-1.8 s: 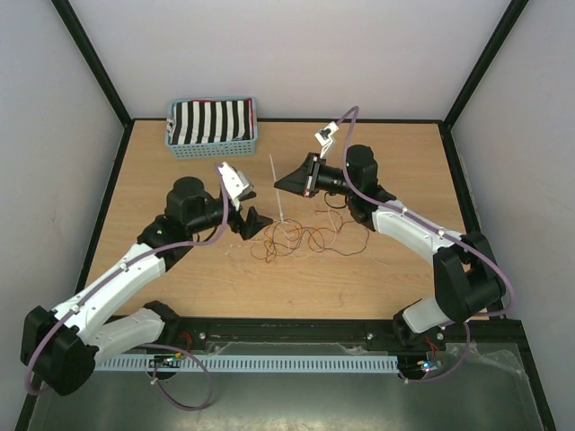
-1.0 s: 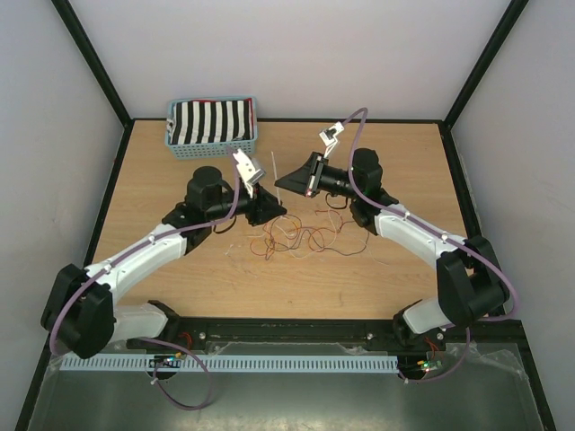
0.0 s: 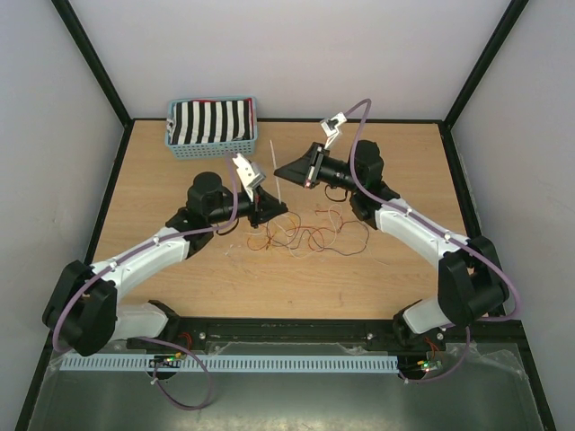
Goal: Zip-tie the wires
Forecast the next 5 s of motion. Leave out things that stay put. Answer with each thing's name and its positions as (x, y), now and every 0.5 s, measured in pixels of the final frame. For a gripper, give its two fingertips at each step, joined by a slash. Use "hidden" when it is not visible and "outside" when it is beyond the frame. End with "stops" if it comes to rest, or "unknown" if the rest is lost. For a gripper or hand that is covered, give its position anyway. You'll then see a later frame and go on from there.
white zip tie: (276, 174) (277, 167) (278, 157) (279, 147) (278, 157) (276, 169) (277, 172) (278, 172) (281, 164) (276, 181) (271, 198)
robot's left gripper: (287, 207)/(288, 209) (287, 210)/(288, 213) (286, 212)/(287, 214) (283, 226)/(286, 230) (256, 206)/(270, 223) (245, 200)/(261, 224) (278, 208)/(288, 234) (284, 219)/(285, 220) (266, 214)/(267, 214) (262, 216)/(262, 217) (263, 218)/(264, 218)
robot's right gripper: (276, 170)/(276, 170) (276, 159)/(276, 159) (276, 156)/(276, 156) (279, 135)/(279, 135) (278, 150)/(278, 150) (275, 162)/(275, 162) (276, 165)/(276, 165) (277, 165)/(277, 165) (283, 177)/(288, 169) (285, 195)/(289, 184) (273, 204)/(275, 203)

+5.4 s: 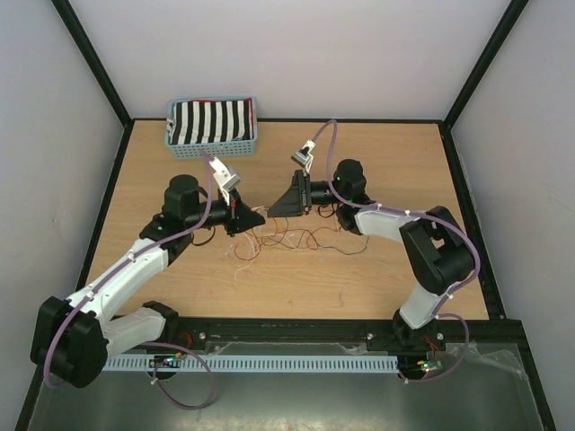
white zip tie: (267, 212) (266, 220) (259, 210) (250, 204) (245, 202) (242, 201) (230, 199) (220, 200) (218, 217) (221, 232) (219, 236)
bundle of thin coloured wires: (293, 235) (292, 236) (289, 234) (285, 232) (284, 230) (283, 229) (277, 227) (272, 226) (274, 230) (280, 236) (282, 238)
robot's left gripper: (265, 219)/(265, 220) (266, 220)/(266, 220) (259, 216)/(259, 217) (254, 215)/(254, 216) (251, 211)/(252, 211) (251, 211)/(251, 211) (247, 209)/(248, 210) (222, 207)/(223, 207) (223, 231)/(224, 231) (227, 246)/(228, 246) (226, 250)/(226, 250)
robot's right gripper: (267, 213)/(267, 214) (267, 217)/(266, 218) (260, 205)/(262, 203) (276, 227)/(285, 209) (273, 245)/(282, 219) (258, 246)/(267, 220) (251, 233)/(254, 226) (258, 213)/(258, 213) (268, 202)/(268, 202) (278, 220)/(281, 213) (279, 241)/(283, 216)

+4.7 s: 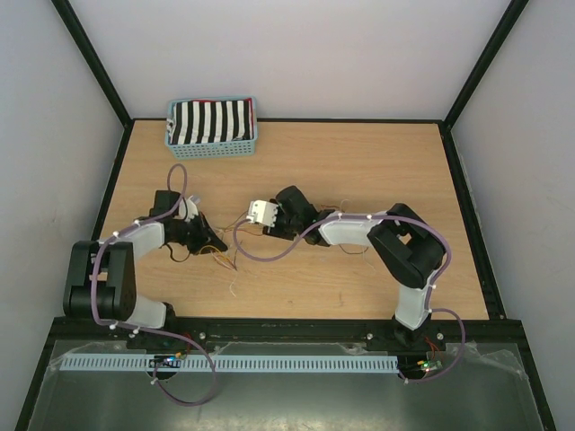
white zip tie: (220, 234) (219, 235) (217, 229) (216, 225) stops
robot's left gripper: (226, 248)/(227, 247) (226, 250)/(228, 249) (218, 251)/(229, 243) (200, 243)/(217, 231) (192, 236)/(202, 217) (203, 233)/(211, 216) (210, 221)/(215, 210) (212, 216)/(213, 214) (214, 215)/(215, 214) stops
robot's right gripper: (278, 229)/(282, 213) (279, 240)/(284, 213) (286, 218)/(298, 192) (284, 215)/(299, 191) (238, 210)/(250, 192) (232, 219)/(245, 205) (232, 217)/(245, 204) (230, 219)/(242, 205) (220, 228)/(229, 217) (217, 232)/(224, 224) (217, 232)/(221, 227)

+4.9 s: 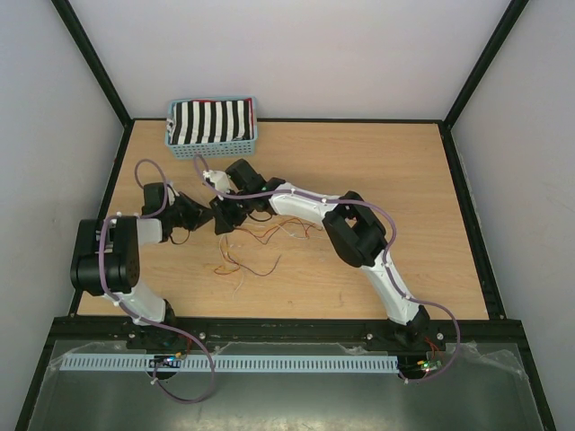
white zip tie: (217, 222) (219, 220) (220, 218) (218, 214) (210, 206) (207, 204) (206, 202) (205, 202) (205, 202) (216, 215) (218, 216)
robot's left gripper: (216, 213)/(216, 212) (215, 212)/(216, 211) (215, 213)/(215, 213) (212, 215)/(217, 207) (212, 216)/(215, 210) (216, 213)/(217, 211) (216, 212)/(216, 212) (216, 213)/(217, 213) (215, 210)/(215, 209) (213, 216)/(216, 211) (200, 225)/(214, 206)
robot's right gripper: (216, 232)/(221, 226) (219, 230)/(222, 227) (225, 234)/(227, 232) (225, 233)/(226, 232) (223, 230)/(223, 229) (222, 232)/(223, 231) (224, 232)/(225, 231) (227, 232)/(228, 231) (221, 230)/(226, 223) (234, 223)/(245, 211) (304, 185)/(326, 174)

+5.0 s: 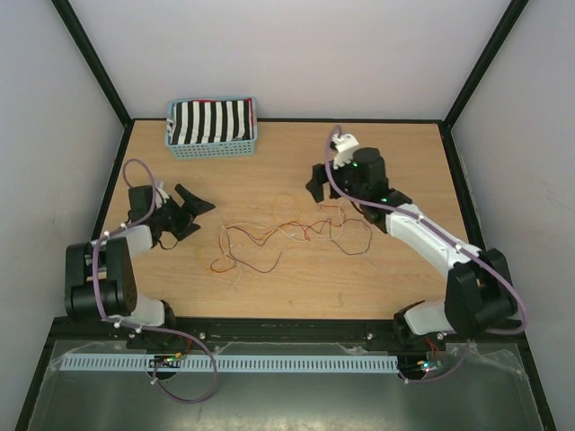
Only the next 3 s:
robot's left gripper: (199, 225)/(212, 206) (148, 210)/(162, 189) (124, 214)/(147, 194) (159, 204)/(189, 200) (166, 208)/(194, 206) (170, 202)/(199, 203) (171, 203)/(200, 204)
robot's right gripper: (307, 185)/(330, 174) (362, 198)/(390, 198) (383, 208)/(411, 211) (377, 217)/(405, 219) (370, 202)/(398, 202) stops

